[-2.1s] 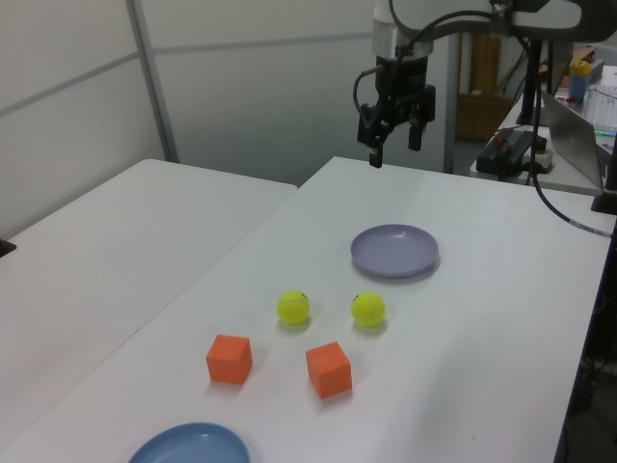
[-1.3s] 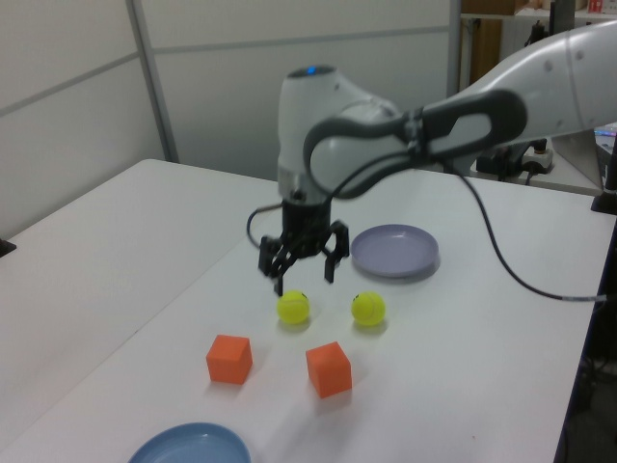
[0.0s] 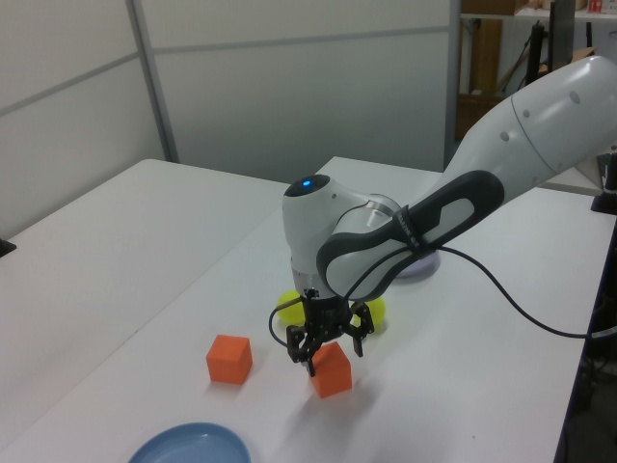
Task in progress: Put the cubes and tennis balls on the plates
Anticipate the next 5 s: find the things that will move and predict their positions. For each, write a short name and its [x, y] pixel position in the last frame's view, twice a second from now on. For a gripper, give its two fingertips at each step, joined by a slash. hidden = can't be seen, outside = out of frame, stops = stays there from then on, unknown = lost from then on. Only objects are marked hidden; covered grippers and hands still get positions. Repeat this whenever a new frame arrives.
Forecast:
orange cube: [329, 369] [330, 370] [277, 351] [224, 384] [203, 446] [200, 458] stops
gripper: [356, 356]/[312, 373] [348, 367]/[312, 383] [289, 340]/[259, 351] [233, 377]/[201, 393] [209, 438]/[177, 458] [209, 455]/outside [196, 410]/[144, 434] [214, 330]/[178, 357] [247, 298]/[219, 320] [246, 307]/[218, 331] [250, 333]/[223, 358]

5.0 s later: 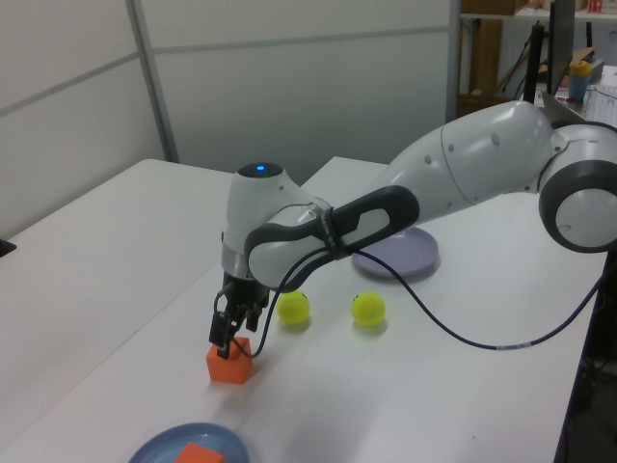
orange cube: [229, 359] [229, 360] [224, 364] [218, 364] [221, 347] [215, 391] [203, 430] [195, 441] stops
gripper: [250, 331]/[223, 356] [250, 353]/[225, 380] [238, 353]/[212, 380] [229, 357]/[211, 376] [236, 325]/[217, 342] [226, 380]/[200, 405] [209, 417]/[181, 443] [205, 429]/[176, 456] [202, 423]/[163, 456] [237, 316]/[186, 342] [330, 228]/[286, 241]

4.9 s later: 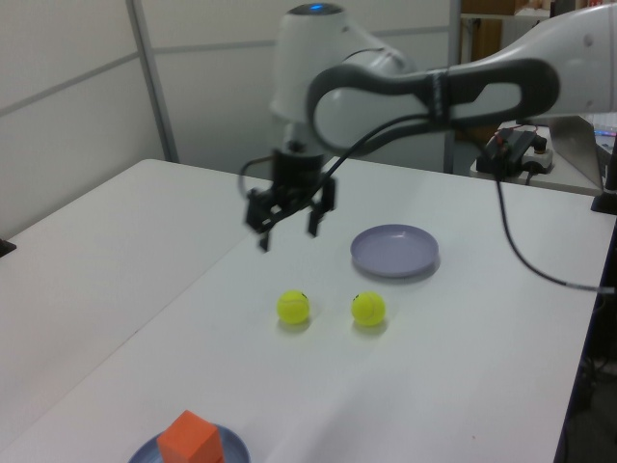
yellow tennis ball: [368, 309] [368, 309] [368, 309] [368, 309] [369, 308] [371, 307] [379, 253] [400, 247] [404, 258] stops
gripper: [310, 235]/[265, 248] [368, 233]/[329, 243] [377, 267]/[340, 277] [385, 278]/[348, 290] [387, 290]/[351, 302] [381, 302]/[352, 312] [385, 255]/[359, 261] [409, 244]/[384, 249] [412, 222]/[379, 230] [349, 229]/[317, 237] [308, 275]/[277, 289]

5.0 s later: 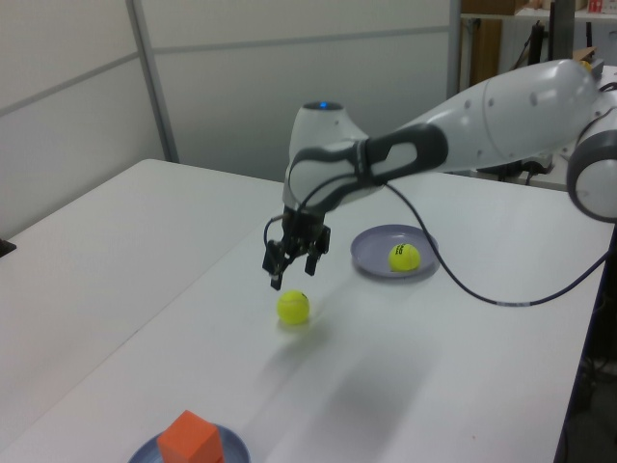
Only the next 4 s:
yellow tennis ball: [293, 307] [293, 307] [296, 303] [330, 242] [364, 228] [374, 239] [373, 251] stops
gripper: [308, 275]/[277, 289] [312, 286]/[282, 303] [310, 305]/[285, 319] [327, 247]/[303, 254] [381, 229]/[356, 235] [390, 237]/[364, 243] [389, 203]/[354, 211] [364, 189]/[328, 199] [367, 190]/[332, 201]

